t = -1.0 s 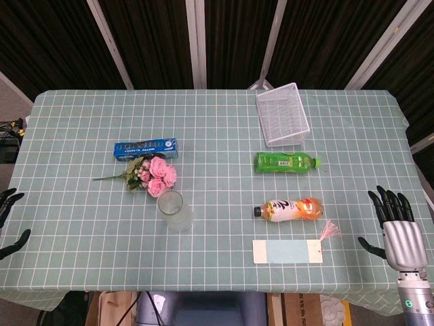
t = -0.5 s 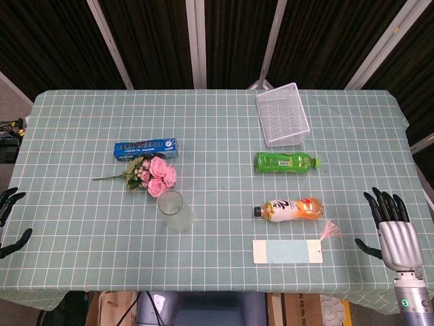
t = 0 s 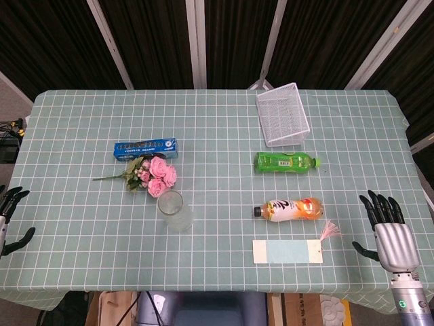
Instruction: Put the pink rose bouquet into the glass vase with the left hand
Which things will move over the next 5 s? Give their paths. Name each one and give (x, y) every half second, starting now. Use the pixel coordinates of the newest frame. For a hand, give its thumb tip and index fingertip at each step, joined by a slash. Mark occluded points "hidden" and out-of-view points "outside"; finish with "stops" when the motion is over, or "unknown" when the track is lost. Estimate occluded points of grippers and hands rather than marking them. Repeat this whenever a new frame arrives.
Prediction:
pink rose bouquet: (146, 175) (146, 175) (146, 175) (146, 175) (146, 175) (146, 177) (146, 179) (144, 168) (137, 151) (136, 141) (147, 145)
left robot hand: (34, 228)/(29, 192) (59, 206)/(58, 168) (108, 192)/(113, 156) (138, 195)/(145, 160) (146, 192)/(154, 158) (144, 192)/(153, 160) (146, 185)/(150, 166) (140, 176)/(141, 156) (128, 165)/(126, 141) (126, 161)/(129, 136) (137, 167)/(141, 143)

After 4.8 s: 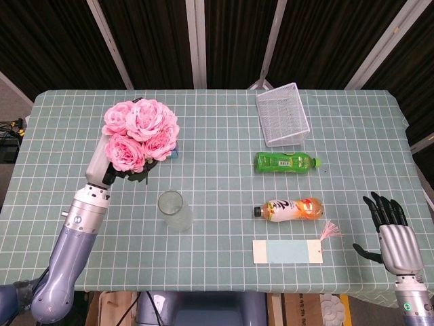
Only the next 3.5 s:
pink rose bouquet: (140, 140) (157, 153) (171, 167) (175, 180) (170, 193) (164, 201) (157, 201) (158, 204)
left robot hand: (131, 162)/(134, 138) (147, 174)/(151, 151) (160, 186)/(165, 164) (165, 195)/(169, 173) (162, 202)/(176, 175) (153, 205)/(180, 166) (132, 207)/(155, 159) (108, 219)/(122, 170)

